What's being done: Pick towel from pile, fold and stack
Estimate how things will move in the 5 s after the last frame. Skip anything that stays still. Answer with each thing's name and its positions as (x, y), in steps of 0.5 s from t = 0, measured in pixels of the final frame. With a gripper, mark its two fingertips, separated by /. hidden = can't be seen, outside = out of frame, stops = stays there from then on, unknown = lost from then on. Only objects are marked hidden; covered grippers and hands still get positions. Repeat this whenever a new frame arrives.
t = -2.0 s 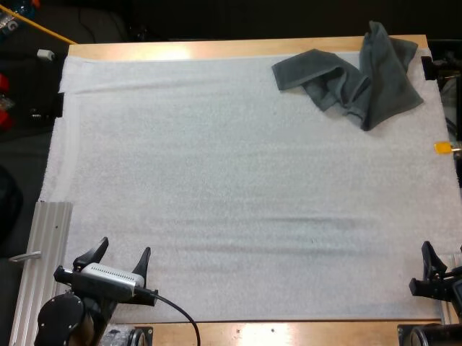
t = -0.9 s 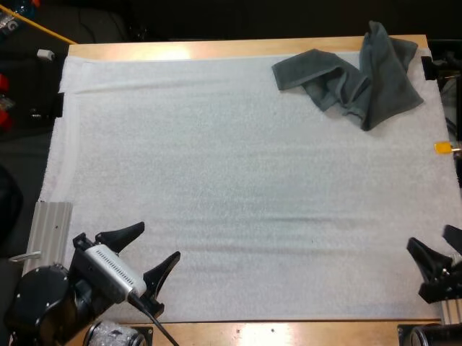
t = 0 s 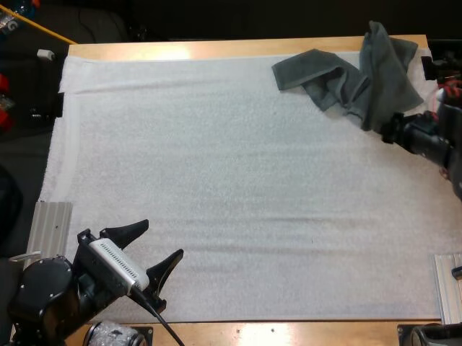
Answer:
dark gray towel: (387, 78) (387, 78) (387, 78) (386, 78) (382, 75) (376, 102) (352, 135) (311, 159) (270, 182) (245, 195) (245, 195)
robot's right gripper: (382, 117)/(415, 114) (370, 107)/(399, 108) (359, 94)/(393, 97) (361, 111)/(384, 112) (381, 92)/(382, 92) (396, 67)/(396, 67) (364, 121)/(365, 120) (295, 204)/(296, 204) (246, 171)/(247, 171) (214, 164)/(244, 141) (254, 194)/(270, 177)

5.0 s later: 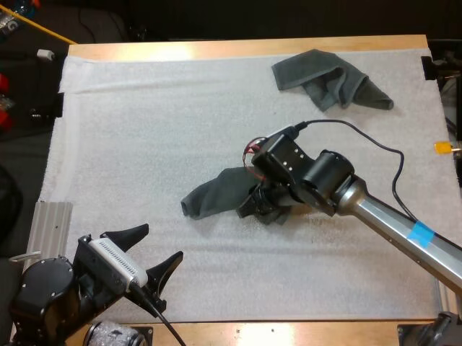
dark gray towel: (245, 195) (245, 195) (245, 195) (244, 192) (245, 187) (259, 171) (259, 182) (255, 200) (250, 211) (245, 191) (245, 191)
robot's right gripper: (254, 194)/(270, 177) (263, 216)/(279, 200) (267, 220)/(281, 205) (275, 207)/(277, 205) (275, 178)/(278, 176) (269, 134)/(272, 131) (282, 203)/(285, 200) (250, 200)/(252, 198) (245, 149)/(248, 147) (243, 168)/(268, 150) (262, 205)/(274, 191)

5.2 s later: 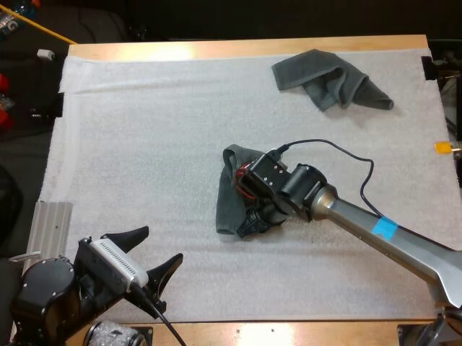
dark gray towel: (245, 191) (245, 191) (245, 191) (247, 184) (249, 177) (255, 178) (273, 184) (290, 184) (300, 182) (305, 183) (305, 183)
robot's right gripper: (255, 215)/(267, 200) (268, 218)/(278, 203) (268, 217)/(277, 202) (268, 191)/(268, 191) (267, 154)/(267, 154) (303, 186)/(303, 186) (352, 195)/(352, 195) (394, 179)/(394, 179) (376, 147)/(397, 137) (361, 159)/(387, 147) (315, 209)/(336, 196)

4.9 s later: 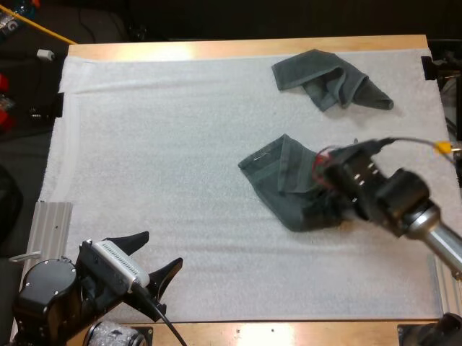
dark gray towel: (305, 183) (305, 183) (305, 183) (305, 182) (300, 184) (297, 185) (297, 185) (298, 187) (299, 198) (301, 208) (302, 219)
robot's left gripper: (152, 238)/(181, 260) (152, 238)/(181, 260) (152, 242)/(181, 264) (151, 259)/(179, 278) (151, 255)/(180, 275) (151, 255)/(180, 275) (151, 252)/(180, 273) (151, 252)/(180, 273) (151, 252)/(180, 273) (152, 252)/(180, 274) (177, 232)/(203, 247)
robot's right gripper: (322, 200)/(344, 186) (301, 231)/(321, 220) (307, 228)/(327, 219) (322, 216)/(322, 216) (304, 200)/(304, 200) (301, 222)/(311, 216) (286, 235)/(308, 219) (288, 238)/(310, 226) (299, 235)/(311, 229) (310, 246)/(311, 246) (309, 291)/(309, 290)

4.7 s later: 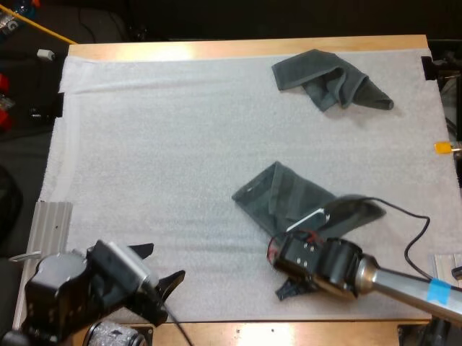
dark gray towel: (302, 212) (302, 224) (303, 233) (303, 233) (304, 233) (305, 234) (296, 232) (269, 237) (258, 241) (259, 244) (260, 248)
robot's left gripper: (156, 249)/(184, 271) (193, 222)/(218, 231) (221, 216)/(243, 222) (240, 213)/(264, 227) (248, 217)/(265, 226) (251, 224)/(252, 225) (247, 203)/(248, 203) (220, 213)/(221, 213) (196, 219)/(197, 219) (187, 234)/(188, 235) (199, 225)/(200, 225)
robot's right gripper: (307, 265)/(308, 264) (307, 294)/(308, 293) (308, 292)/(309, 291) (308, 292)/(309, 291) (308, 292)/(309, 291) (308, 292)/(309, 291) (320, 258)/(320, 258) (312, 239)/(313, 239) (300, 252)/(301, 251) (301, 254)/(302, 253) (319, 251)/(320, 250)

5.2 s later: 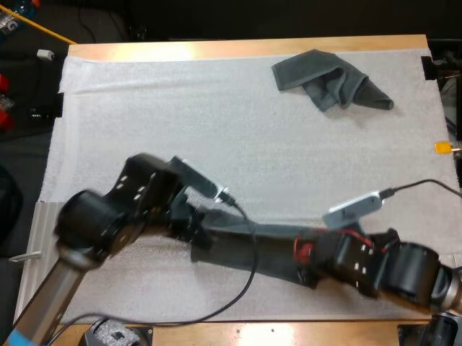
dark gray towel: (260, 249) (269, 231) (271, 220) (275, 214) (278, 214) stops
robot's left gripper: (210, 208)/(211, 209) (238, 173)/(239, 173) (240, 148)/(241, 148) (247, 131)/(250, 131) (236, 130)/(264, 138) (219, 145)/(247, 155) (210, 184)/(238, 200) (214, 214)/(242, 232) (211, 222)/(239, 239) stops
robot's right gripper: (328, 234)/(329, 234) (327, 196)/(328, 195) (332, 186)/(333, 186) (339, 180)/(340, 179) (335, 178)/(367, 167) (335, 188)/(355, 180) (327, 200)/(327, 200) (314, 222)/(314, 222) (300, 227)/(300, 227) (312, 219)/(312, 219) (305, 221)/(305, 221)

